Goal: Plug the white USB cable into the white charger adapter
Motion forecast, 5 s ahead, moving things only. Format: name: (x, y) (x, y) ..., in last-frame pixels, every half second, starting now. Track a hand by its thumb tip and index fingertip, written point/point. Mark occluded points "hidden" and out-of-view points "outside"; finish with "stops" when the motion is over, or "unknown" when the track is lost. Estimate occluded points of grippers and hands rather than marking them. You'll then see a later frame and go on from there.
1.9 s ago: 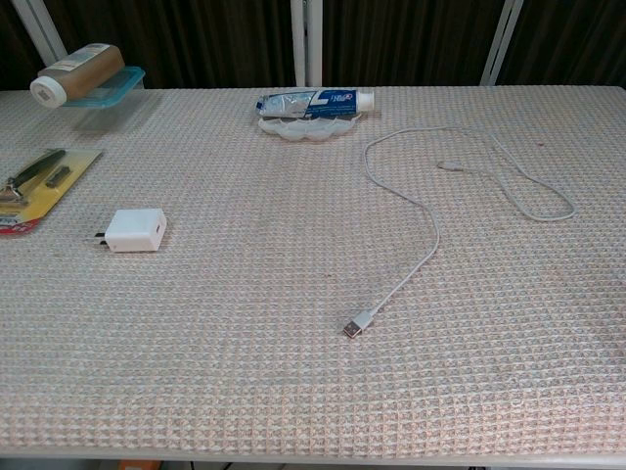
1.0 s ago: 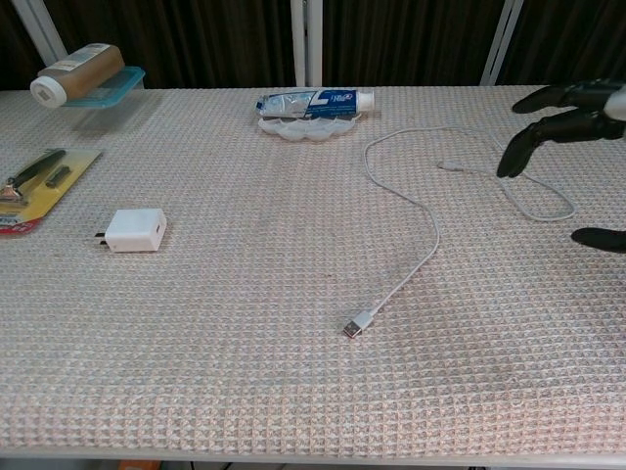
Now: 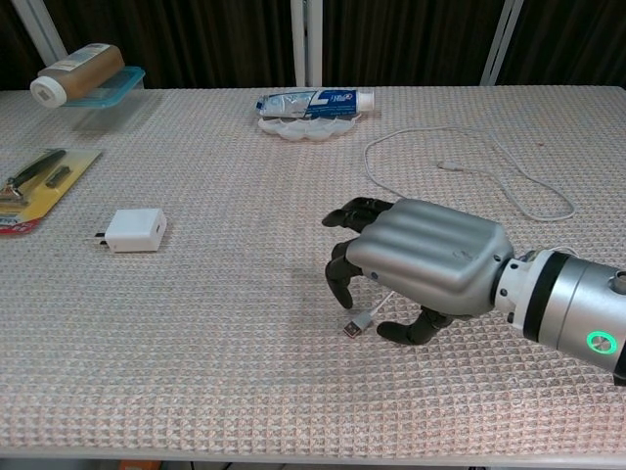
white USB cable: (442, 200) (442, 200) (442, 200) (443, 197) (449, 189) (468, 175) (491, 157) (500, 154) stops
white charger adapter: (135, 230) (135, 230) (135, 230) (135, 230) (135, 230) (135, 230) (135, 230) (135, 230) (135, 230) (138, 230) (148, 212)
left robot hand: outside outside outside outside outside (0, 194)/(34, 130) (65, 234)/(108, 173) (112, 255)/(151, 203) (122, 254)/(152, 211) (127, 252)/(154, 211) (140, 236)/(165, 192)
right robot hand: (379, 329)/(348, 305) (376, 328)/(353, 313) (371, 327)/(353, 315) (371, 319)/(354, 310) (394, 281)/(377, 270) (457, 212)/(441, 197) (537, 129)/(522, 114) (567, 110)/(553, 95) (569, 118)/(556, 102) (571, 123)/(558, 107) (556, 125)/(543, 109)

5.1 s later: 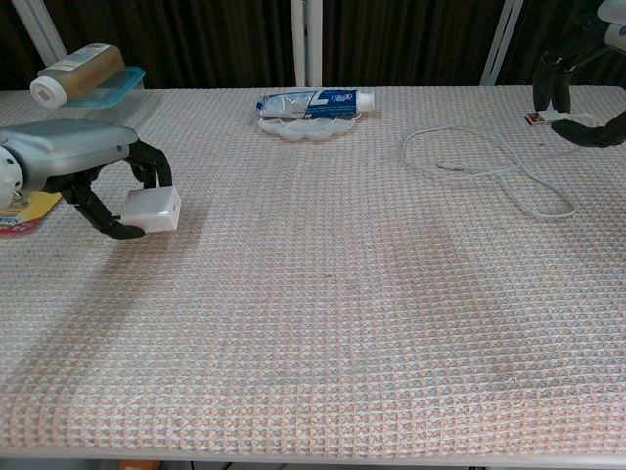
white USB cable: (499, 159) (460, 161) (431, 156) (420, 154) (416, 154) (414, 154) stops
white charger adapter: (150, 210) (158, 156) (174, 124) (195, 117) (210, 118) (217, 119) (217, 123) stops
left robot hand: (142, 233)/(166, 189) (153, 181)/(173, 133) (171, 149)/(185, 101) (193, 140)/(205, 92) (208, 142)/(220, 94) (215, 144)/(229, 95) (215, 146)/(230, 98) (218, 147)/(232, 100) stops
right robot hand: (554, 125)/(541, 110) (385, 135)/(374, 120) (305, 125)/(298, 111) (275, 120)/(272, 107) (266, 121)/(263, 107) (263, 122)/(260, 108) (259, 128)/(257, 113) (257, 128)/(255, 114) (253, 131)/(250, 116) (261, 142)/(253, 109) (265, 133)/(263, 116)

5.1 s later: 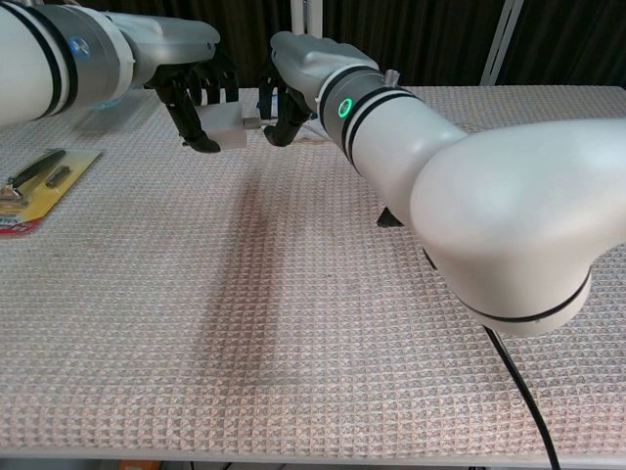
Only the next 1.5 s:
white USB cable: (410, 157) (410, 157) (405, 160) (401, 172)
white charger adapter: (218, 126) (220, 128) (204, 138) (190, 180)
left robot hand: (218, 149)/(233, 102) (219, 153)/(233, 104) (203, 162)/(217, 114) (175, 192)/(194, 142)
right robot hand: (266, 130)/(265, 117) (264, 131)/(264, 119) (302, 142)/(304, 108) (409, 130)/(408, 74)

